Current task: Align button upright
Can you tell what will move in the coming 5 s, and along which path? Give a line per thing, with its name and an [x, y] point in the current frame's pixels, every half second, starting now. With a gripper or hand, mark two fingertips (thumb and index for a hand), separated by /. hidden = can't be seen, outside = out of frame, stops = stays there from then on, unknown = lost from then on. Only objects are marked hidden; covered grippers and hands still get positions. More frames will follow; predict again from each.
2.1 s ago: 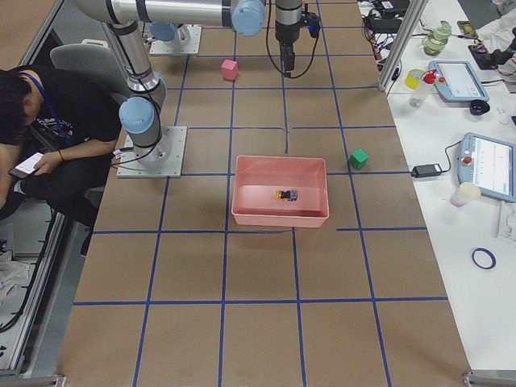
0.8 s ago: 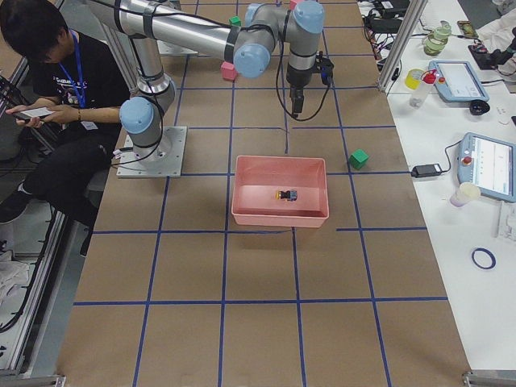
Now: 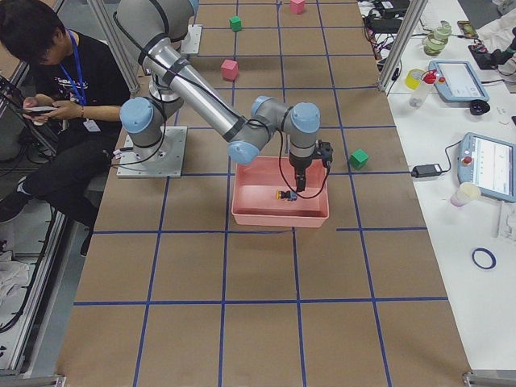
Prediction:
yellow-capped push button: [286, 195] [286, 195] [286, 195] [286, 195] [286, 195] [287, 194] [290, 191] [300, 175] [299, 137] [299, 99] [294, 79]
robot's right gripper: [297, 171]/[299, 191] [295, 176]/[296, 197] [294, 178]/[295, 198] [296, 183]/[298, 203] [293, 184]/[294, 204] [293, 187]/[294, 202] [296, 190]/[296, 199] [307, 174]/[309, 183] [318, 131]/[320, 139] [310, 90]/[311, 97] [300, 75]/[300, 82]

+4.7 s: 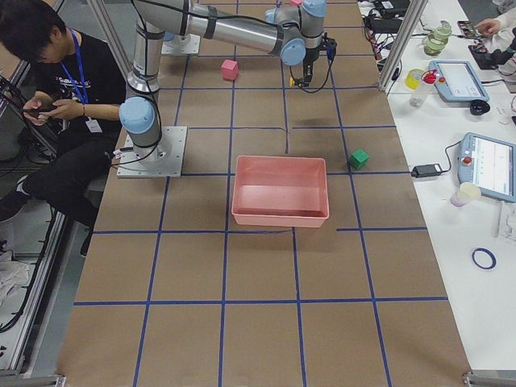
yellow-capped push button: [298, 81] [290, 77] [285, 78] [282, 81] stops
white-sleeved person's hand: [481, 31]/[475, 27] [481, 31]/[475, 27] [480, 31]/[473, 27] [479, 30]/[470, 25] [478, 28]/[470, 24] [477, 27]/[469, 23] [477, 27]/[469, 23] stops
robot's right gripper: [306, 81]/[306, 87] [295, 73]/[295, 79] [289, 77]/[289, 83] [287, 79]/[288, 85] [287, 80]/[287, 86] [287, 79]/[287, 86] [291, 69]/[294, 80] [296, 66]/[297, 82] [287, 45]/[288, 60] stops

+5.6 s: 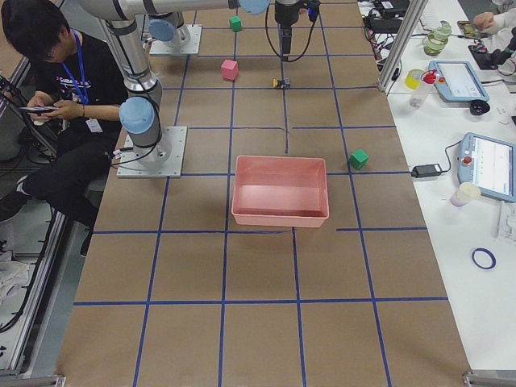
yellow-capped push button: [281, 83] [281, 83] [281, 83] [281, 83] [281, 83] [281, 83] [282, 81] [282, 74] [282, 67] [281, 65] [280, 70]
white-sleeved person's hand: [479, 27]/[472, 23] [480, 30]/[474, 25] [480, 34]/[475, 28] stops
robot's left gripper: outside [279, 13]/[282, 23] [272, 38]/[277, 47] [276, 54]/[281, 62] [280, 69]/[282, 79] [280, 78]/[280, 88] [282, 80]/[281, 85] [288, 70]/[288, 75] [287, 61]/[287, 65] [279, 63]/[283, 65] [276, 73]/[282, 74]

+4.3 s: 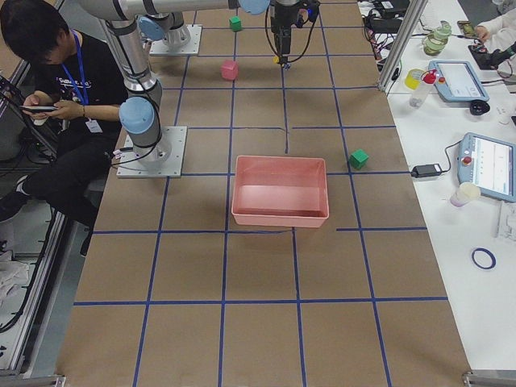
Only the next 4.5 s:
yellow-capped push button: [281, 63] [281, 68] [280, 73] [280, 78] stops
robot's left gripper: [281, 60]/[283, 63] [277, 69]/[283, 70] [278, 74]/[285, 75] [279, 77]/[285, 78] [279, 80]/[285, 82] [277, 78]/[288, 80] [289, 57]/[305, 59] [288, 24]/[296, 29] outside outside

